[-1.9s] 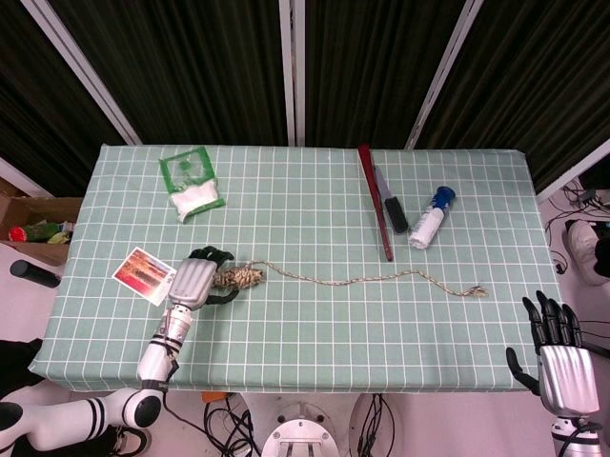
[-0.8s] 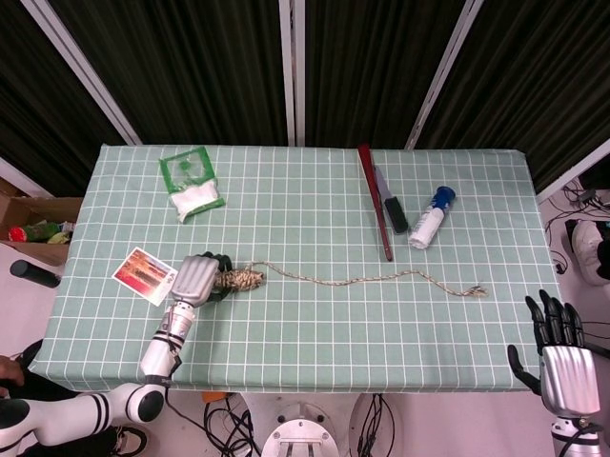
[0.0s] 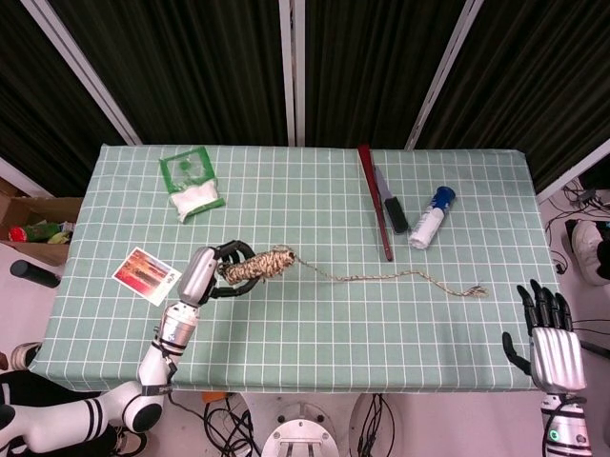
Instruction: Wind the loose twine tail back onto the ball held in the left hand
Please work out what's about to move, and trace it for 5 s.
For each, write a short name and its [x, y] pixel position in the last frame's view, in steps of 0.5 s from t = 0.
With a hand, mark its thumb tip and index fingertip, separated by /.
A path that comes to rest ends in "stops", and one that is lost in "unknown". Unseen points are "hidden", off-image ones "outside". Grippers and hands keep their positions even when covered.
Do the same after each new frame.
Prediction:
ball of twine: [258, 266] [262, 268] [259, 265] [257, 265] [259, 265] [258, 264] [253, 253] [235, 225] [274, 227] [311, 261] [334, 298]
left robot hand: [257, 278]/[254, 258] [261, 280]/[257, 260] [258, 277]/[254, 257] [256, 277]/[253, 257] [258, 277]/[254, 257] [257, 276]/[254, 256] [252, 266]/[246, 245] [236, 238]/[228, 217] [271, 242]/[264, 220] [316, 271]/[313, 249] [329, 309]/[332, 285]
right robot hand: [505, 333]/[519, 287] [473, 304]/[475, 268] [472, 304]/[472, 277] [464, 296]/[465, 281] [464, 295]/[466, 288] [465, 297]/[467, 291] [461, 285]/[464, 280] [418, 289]/[420, 284] [352, 288]/[353, 280] [303, 248]/[300, 236] [302, 206]/[304, 198]

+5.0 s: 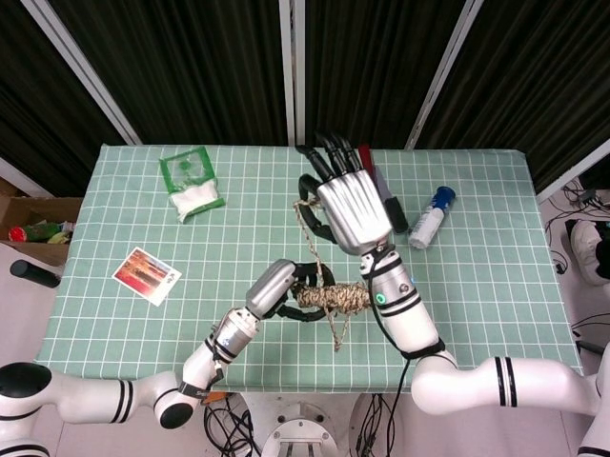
ball of twine: [334, 298] [300, 269] [251, 221] [238, 205] [249, 210] [258, 219] [274, 238] [297, 272] [309, 297] [314, 316] [290, 308]
left robot hand: [329, 309]/[332, 285] [291, 288]/[295, 255] [247, 237]/[241, 214] [238, 219]/[227, 200] [249, 225]/[238, 205] [257, 235]/[248, 212] [270, 256]/[265, 231] [289, 286]/[288, 260] [298, 308]/[304, 280] [300, 329]/[313, 299] [276, 325]/[291, 283]
right robot hand: [302, 206]/[304, 198] [358, 203]/[361, 197] [370, 251]/[372, 245] [362, 294]/[361, 287] [338, 327]/[335, 319] [306, 345]/[301, 339] [270, 307]/[265, 300] [274, 234]/[271, 226] [323, 197]/[325, 191] [336, 207]/[338, 200] [335, 233]/[336, 227]

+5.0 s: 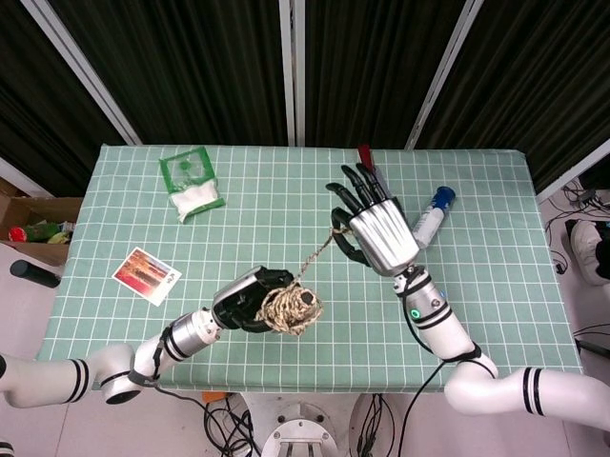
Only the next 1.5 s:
ball of twine: [290, 308] [283, 277] [281, 260] [283, 262]
left robot hand: [276, 325]/[291, 283] [271, 297]/[279, 258] [269, 281]/[275, 244] [272, 283]/[277, 246]
right robot hand: [335, 233]/[336, 227] [344, 251]/[346, 244] [350, 266]/[349, 253] [350, 274]/[345, 251]

